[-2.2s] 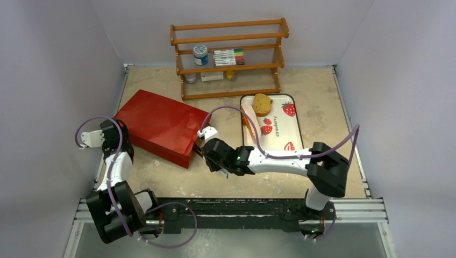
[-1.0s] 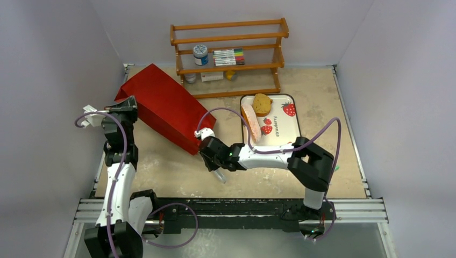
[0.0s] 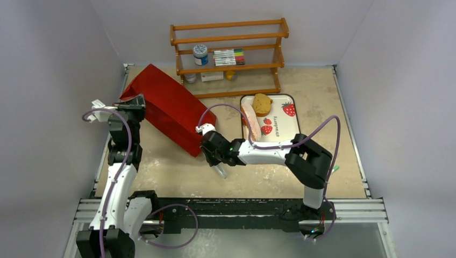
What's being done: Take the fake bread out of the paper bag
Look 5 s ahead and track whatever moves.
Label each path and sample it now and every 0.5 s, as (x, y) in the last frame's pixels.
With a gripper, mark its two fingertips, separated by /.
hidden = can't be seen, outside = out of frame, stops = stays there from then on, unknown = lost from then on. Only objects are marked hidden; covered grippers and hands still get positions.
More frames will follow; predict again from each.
red paper bag: (168, 110) (170, 122) (171, 125) (171, 125) (171, 124) (170, 121) (168, 118) (167, 115) (167, 117) stops
metal tongs: (209, 156) (210, 155) (212, 154) (213, 155) (213, 157) (207, 150) (205, 145) (203, 141) (217, 149) (230, 153) (245, 148)
orange ring bagel: hidden hidden hidden hidden hidden hidden hidden hidden hidden (212, 122) (236, 112)
robot's left gripper: (141, 95)/(141, 95) (134, 119)/(134, 119) (131, 124)/(131, 123) (130, 120)/(130, 119) (130, 117)/(130, 117) (130, 117)/(130, 116) (130, 117)/(130, 116) (130, 117)/(130, 116) (128, 119)/(128, 118) (125, 120)/(125, 119) (125, 121)/(124, 121)
robot's right gripper: (209, 159)/(212, 157) (210, 158)/(214, 156) (212, 157)/(215, 155) (215, 160)/(219, 158) (214, 163)/(221, 158) (206, 154)/(214, 150) (202, 147)/(212, 142) (204, 141)/(204, 141) (221, 151)/(222, 150) (230, 154)/(231, 154) (241, 156)/(243, 155)

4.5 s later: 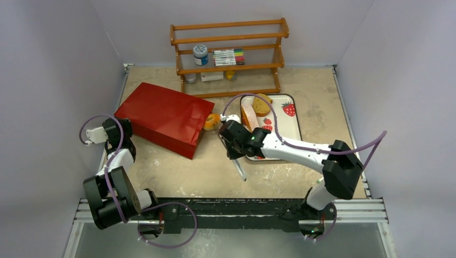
metal tongs: (230, 153) (245, 148) (260, 142) (278, 134) (276, 139) (275, 141) (276, 145) (274, 147) (270, 150) (265, 151) (256, 145)
orange ring bagel: (212, 122) (235, 112) (259, 103) (284, 98) (280, 108) stops
robot's right gripper: (230, 154)/(232, 154) (242, 156)/(244, 155) (258, 146)/(260, 146) (279, 135)/(280, 135) (276, 142)/(278, 142) (272, 143)/(277, 144) (271, 145)/(278, 147) (273, 147)/(279, 150) (266, 151)/(272, 153) (263, 153)/(269, 154) (254, 144)/(260, 145)

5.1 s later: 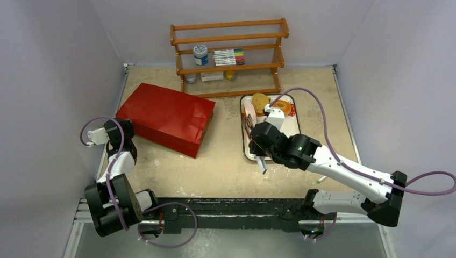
red paper bag: (166, 119) (162, 117) (161, 115) (162, 114) (166, 99) (165, 97) (163, 92) (166, 111) (168, 116) (169, 120) (170, 121)
metal tongs: (255, 144) (231, 153) (217, 154) (206, 156) (205, 150) (205, 149) (207, 149) (208, 147) (213, 145) (217, 143) (222, 147)
robot's left gripper: (127, 120)/(127, 120) (121, 113)/(121, 112) (122, 110)/(122, 109) (122, 107)/(122, 106) (134, 81)/(134, 81) (138, 77)/(138, 77) (140, 78)/(140, 78) (140, 97)/(140, 96) (132, 119)/(132, 118) (131, 131)/(131, 130) (131, 130)/(131, 130)
robot's right gripper: (251, 144)/(257, 145) (228, 156)/(233, 154) (210, 153)/(214, 151) (201, 153)/(204, 151) (204, 150)/(208, 148) (205, 149)/(208, 148) (206, 148)/(209, 147) (207, 147)/(211, 146) (211, 145)/(215, 144) (215, 143)/(219, 142) (219, 147)/(225, 145)

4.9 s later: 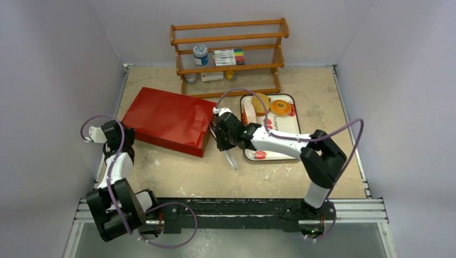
metal tongs: (222, 145) (225, 155) (223, 167) (219, 169) (216, 171) (213, 168) (212, 161) (211, 152) (212, 148) (218, 153) (223, 156)
robot's right gripper: (219, 146)/(224, 144) (222, 159)/(229, 157) (220, 169)/(226, 166) (217, 172)/(223, 167) (213, 172)/(220, 167) (211, 169)/(219, 164) (208, 163)/(216, 159) (207, 150)/(216, 146) (208, 145)/(210, 144) (218, 151)/(220, 151) (220, 151)/(222, 150)

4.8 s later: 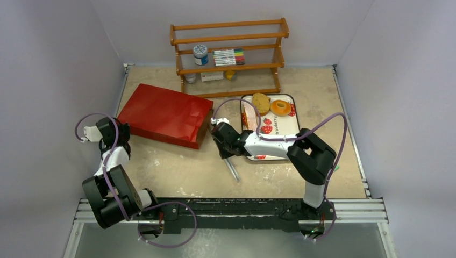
metal tongs: (224, 157) (222, 155) (219, 154) (217, 153) (217, 154) (216, 156) (219, 150) (221, 145) (217, 148) (219, 138) (219, 135)
robot's right gripper: (222, 154)/(224, 153) (214, 147)/(219, 145) (210, 150)/(219, 144) (213, 151)/(224, 145) (219, 157)/(228, 151) (218, 158)/(223, 155) (217, 154)/(222, 152) (220, 150)/(224, 150) (218, 150)/(220, 152) (220, 141)/(222, 144) (221, 138)/(224, 141)

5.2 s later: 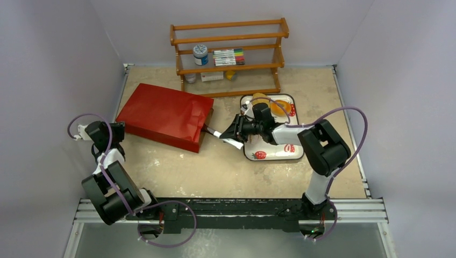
metal tongs: (219, 135) (216, 131) (214, 128) (212, 126) (209, 122) (204, 122) (201, 127) (207, 132) (216, 139) (228, 140) (240, 134)
round orange bun: hidden hidden hidden hidden hidden hidden hidden hidden hidden (205, 128) (217, 120)
robot's left gripper: (123, 124)/(123, 122) (123, 124)/(123, 123) (124, 125)/(124, 123) (123, 124)/(123, 123) (123, 123)/(123, 122) (123, 123)/(123, 122) (123, 123)/(123, 122) (121, 121)/(121, 120) (111, 128)/(111, 127) (108, 132)/(108, 132) (110, 136)/(110, 135)
robot's right gripper: (220, 137)/(223, 140) (217, 132)/(220, 135) (215, 130)/(219, 133) (216, 130)/(218, 134) (213, 125)/(216, 129) (205, 122)/(209, 126) (204, 130)/(207, 133) (209, 135)/(212, 138) (218, 143)/(220, 145) (230, 147)/(233, 149) (243, 144)/(247, 146)

